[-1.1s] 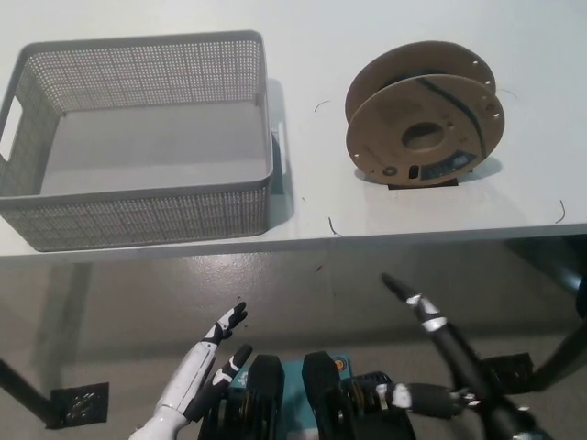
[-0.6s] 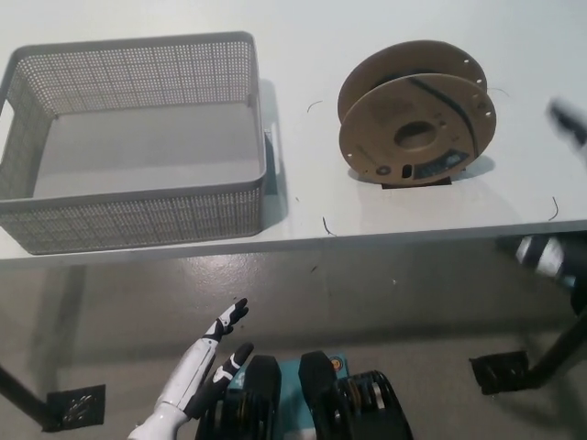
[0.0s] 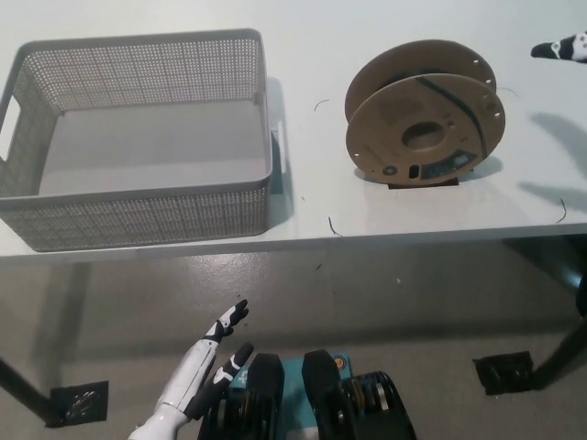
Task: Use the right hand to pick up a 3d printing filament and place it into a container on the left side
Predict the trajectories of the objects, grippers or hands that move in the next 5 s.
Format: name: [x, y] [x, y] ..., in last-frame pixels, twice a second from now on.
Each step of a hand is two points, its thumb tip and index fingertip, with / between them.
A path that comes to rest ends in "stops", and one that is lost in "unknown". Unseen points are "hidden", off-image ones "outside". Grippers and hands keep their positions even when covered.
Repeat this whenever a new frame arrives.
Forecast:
brown cardboard filament spool: [424, 114] [424, 114] [424, 114] [424, 114] [423, 114] [420, 111] [415, 106] [417, 96] [407, 99] [393, 39] [302, 4]
left robot hand: [250, 346]/[245, 302] [246, 367]/[243, 324] [246, 370]/[245, 324] [248, 370]/[246, 324] [249, 371]/[249, 326] [251, 368]/[251, 323] [254, 363]/[253, 316] [256, 365]/[255, 319] stops
right robot hand: [533, 52]/[555, 0] [489, 100]/[475, 5] [446, 57]/[436, 0] [455, 60]/[433, 0] [427, 94]/[396, 28] [408, 105]/[393, 43] [394, 96]/[404, 38] [414, 72]/[432, 40] [437, 65]/[438, 81] [439, 20]/[424, 47] [350, 0]/[335, 11]

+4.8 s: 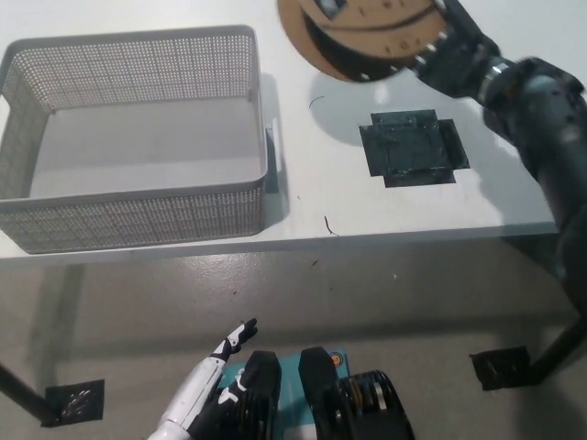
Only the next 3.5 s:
brown cardboard filament spool: [364, 7] [209, 0] [113, 60] [108, 141] [107, 157] stops
left robot hand: [256, 365]/[255, 320] [257, 367]/[258, 322] [263, 369]/[266, 324] [269, 366]/[271, 321] [270, 364]/[272, 319] [269, 365]/[271, 322] [268, 369]/[269, 327] [266, 368]/[267, 327]
right robot hand: [415, 0]/[396, 18] [252, 0]/[243, 0] [142, 0]/[165, 23] [135, 0]/[169, 4] [309, 0]/[346, 0] [355, 37]/[377, 0] [395, 179]/[413, 106] [421, 304]/[452, 204]

